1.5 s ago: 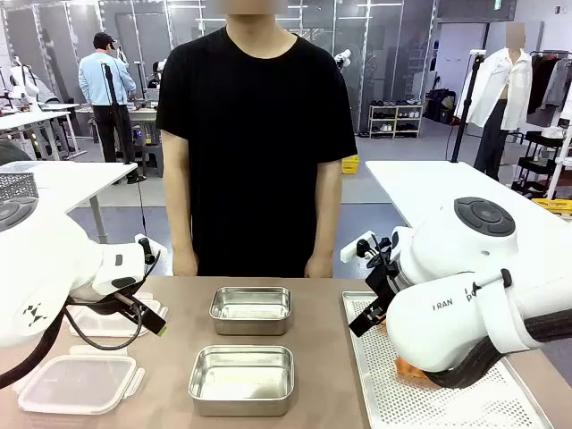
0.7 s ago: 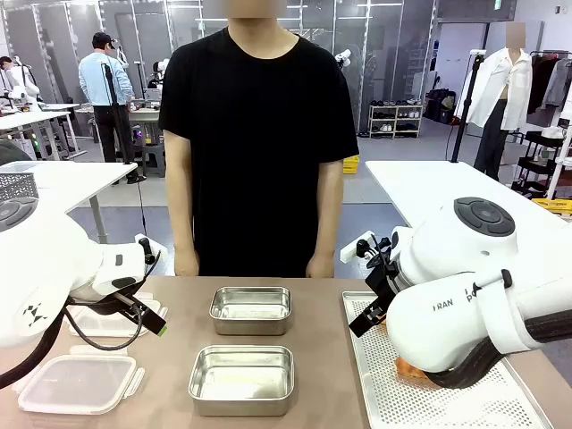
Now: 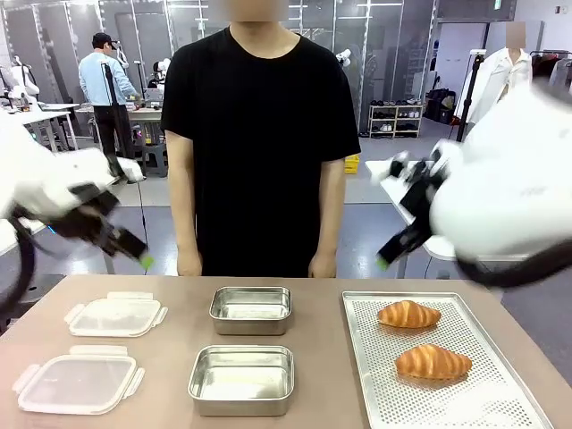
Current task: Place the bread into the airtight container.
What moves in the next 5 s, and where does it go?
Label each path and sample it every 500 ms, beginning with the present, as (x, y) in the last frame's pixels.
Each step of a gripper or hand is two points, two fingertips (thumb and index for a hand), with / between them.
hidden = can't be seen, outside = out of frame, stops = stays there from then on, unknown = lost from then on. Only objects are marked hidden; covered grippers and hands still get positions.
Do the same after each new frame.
robot's left gripper: (155, 271)/(126, 258) (52, 151)/(22, 147) outside outside stops
robot's right gripper: (413, 247)/(380, 266) (531, 142)/(496, 158) outside outside outside outside (486, 180)/(509, 218) (458, 251)/(479, 288) (448, 294)/(463, 329) (444, 301)/(455, 335) (443, 302)/(455, 336)

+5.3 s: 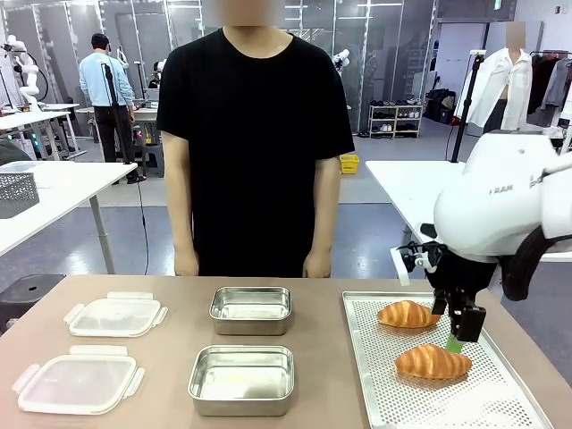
golden croissant: (433, 362) (433, 362) (433, 362) (433, 362) (433, 362) (433, 350) (416, 335) (344, 338) (275, 352) (248, 356) (241, 360)
robot's right gripper: (438, 317)/(452, 350) (435, 333)/(447, 366) (430, 340)/(442, 372) (424, 349)/(434, 380) (425, 360)/(432, 380) (426, 357)/(431, 373) (415, 335)/(422, 351) (340, 337)/(344, 354) (269, 351)/(269, 368) (240, 358)/(237, 375) (242, 348)/(235, 376)

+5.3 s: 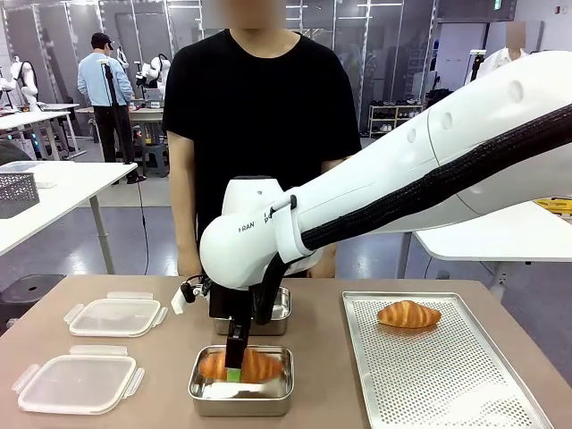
golden croissant: (240, 366) (240, 382) stops
clear plastic snap lid: (78, 383) (78, 383) (78, 383) (78, 383) (78, 383) (78, 383) (81, 376) (88, 359) (200, 305) (242, 370) (241, 373)
hand on the left: (200, 276)/(194, 286) (202, 276)/(196, 286) (205, 276)/(198, 286) (214, 274)/(207, 284) (196, 268)/(193, 278) (129, 276)/(129, 287) (69, 313)/(62, 326) (38, 349)/(23, 360) (143, 298)/(143, 310) (201, 362)/(181, 377) (238, 337)/(240, 392)
hand on the right: (309, 277)/(316, 287) (311, 277)/(317, 287) (314, 277)/(320, 287) (325, 277)/(331, 286) (330, 276)/(336, 286) (267, 271)/(269, 283) (165, 290)/(161, 307) (137, 354)/(130, 373) (254, 291)/(264, 301) (286, 358)/(300, 373) (254, 338)/(239, 386)
robot's right gripper: (240, 353)/(233, 379) (241, 348)/(233, 378) (241, 350)/(233, 380) (241, 350)/(233, 380) (247, 326)/(238, 354) (327, 225)/(309, 247) (492, 134)/(453, 150) outside outside outside (467, 208)/(433, 231)

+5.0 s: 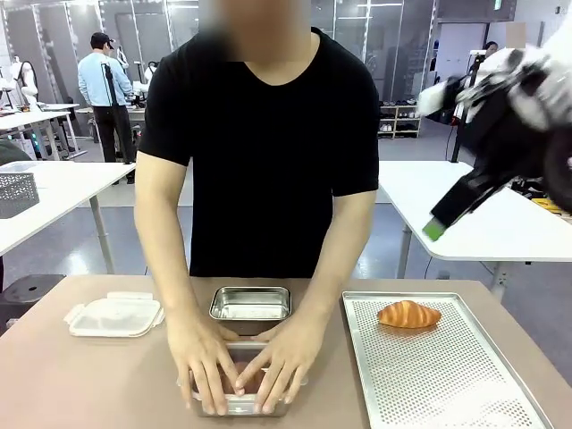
hand on the left: (238, 337)/(240, 392) (238, 339)/(249, 394) (225, 363)/(226, 405) (204, 362)/(197, 387) (182, 265)/(186, 271) (205, 271)/(200, 279) (226, 272)/(222, 281) (236, 271)/(232, 279) (232, 270)/(228, 277) (214, 270)/(210, 278) (206, 270)/(201, 278)
hand on the right: (254, 338)/(239, 386) (260, 340)/(227, 387) (267, 364)/(255, 404) (296, 357)/(303, 385) (379, 242)/(368, 250) (329, 264)/(333, 275) (317, 275)/(324, 282) (342, 275)/(348, 283) (328, 276)/(335, 284) (309, 274)/(315, 281) (301, 272)/(306, 279)
robot's right gripper: (467, 208)/(433, 231) (532, 199)/(492, 208) outside outside outside outside (561, 188)/(532, 214) (465, 216)/(460, 252) (454, 258)/(456, 292) (454, 258)/(456, 292) (429, 278)/(441, 309)

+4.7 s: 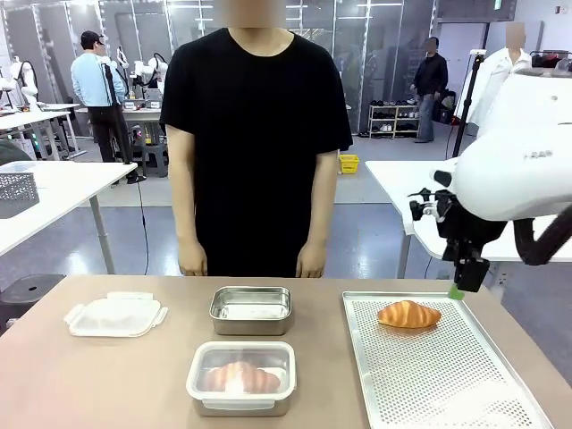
golden croissant: (408, 315) (408, 315) (408, 315) (408, 315) (408, 315) (408, 315) (407, 302) (393, 284) (338, 279) (293, 280) (261, 292)
robot's right gripper: (450, 260)/(454, 295) (419, 283)/(433, 311) (408, 285)/(419, 308) (405, 295)/(415, 318) (402, 304)/(410, 326) (403, 312)/(409, 329) (404, 309)/(408, 323) (392, 279)/(394, 292) (336, 274)/(336, 288) (284, 276)/(282, 291) (256, 289)/(254, 304)

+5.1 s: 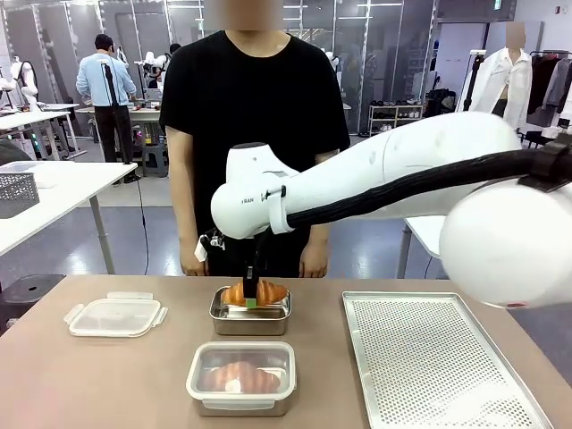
golden croissant: (255, 294) (253, 299) (251, 306) (249, 313) stops
clear plastic snap lid: (115, 316) (115, 316) (115, 316) (115, 316) (115, 316) (115, 316) (115, 316) (115, 316) (118, 311) (149, 281) (231, 240)
hand on the left: (207, 271)/(203, 278) (207, 271)/(203, 278) (207, 271)/(203, 278) (207, 271)/(203, 278) (206, 271)/(202, 278) (198, 271)/(194, 279) (160, 273)/(156, 282) (122, 275)/(118, 285) (92, 278)/(87, 288) (112, 274)/(106, 283) (192, 235)/(194, 248)
hand on the right: (300, 273)/(306, 279) (300, 273)/(305, 279) (299, 273)/(305, 279) (299, 273)/(304, 279) (298, 273)/(304, 279) (289, 272)/(294, 280) (245, 272)/(246, 283) (201, 271)/(199, 286) (166, 272)/(161, 290) (187, 268)/(185, 283) (272, 230)/(273, 241)
robot's right gripper: (254, 291)/(252, 306) (254, 297)/(251, 312) (253, 289)/(250, 310) (254, 287)/(250, 308) (254, 287)/(250, 309) (254, 287)/(250, 309) (267, 262)/(262, 283) (340, 221)/(326, 238) (444, 163)/(418, 178) (528, 117)/(495, 130) (548, 104)/(515, 115)

